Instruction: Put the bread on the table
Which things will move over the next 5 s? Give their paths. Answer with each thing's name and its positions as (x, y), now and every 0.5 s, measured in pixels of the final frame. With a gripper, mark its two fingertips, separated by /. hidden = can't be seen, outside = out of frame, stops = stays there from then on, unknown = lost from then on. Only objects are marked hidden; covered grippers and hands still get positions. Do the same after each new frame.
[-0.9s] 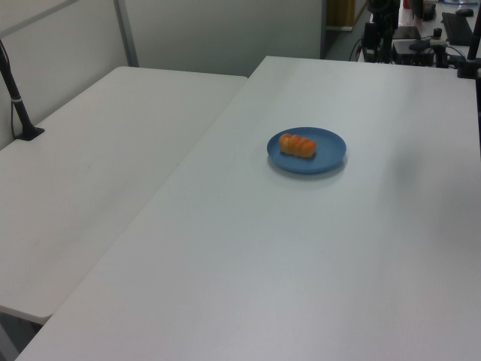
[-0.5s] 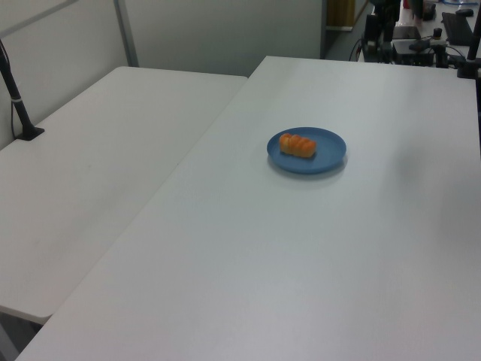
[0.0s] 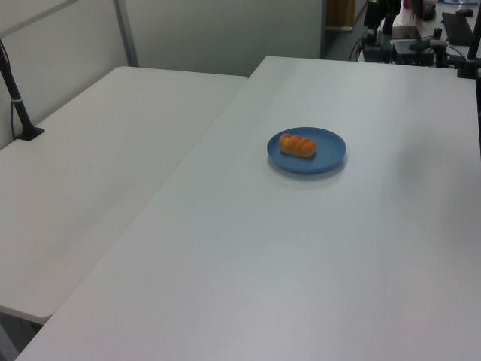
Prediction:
golden bread roll: (298, 146) (298, 146) (298, 146) (298, 146) (298, 146) (298, 146) (298, 146) (298, 146) (298, 139) (304, 121) (313, 126)
gripper: (386, 34)/(371, 43) (383, 25)/(369, 32) (378, 20)/(364, 25) (335, 48)/(321, 54) (297, 98)/(285, 108) (300, 119)/(288, 131) (306, 132)/(295, 144) (302, 138)/(291, 149) (296, 142)/(295, 144) (304, 113)/(302, 114) (305, 117)/(304, 118)

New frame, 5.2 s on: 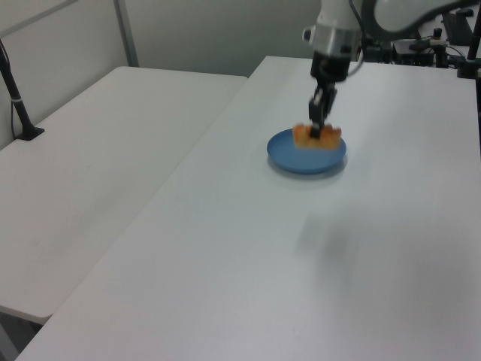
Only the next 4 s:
golden bread roll: (316, 137) (340, 216) (347, 252) (347, 253) (351, 253) stops
gripper: (315, 135)/(314, 136) (339, 214)/(338, 216) (348, 251)/(345, 258) (351, 239)/(342, 268) (347, 228)/(335, 257) (337, 194)/(323, 220) (354, 103)/(344, 122) (373, 54)/(364, 68) (375, 43)/(366, 56)

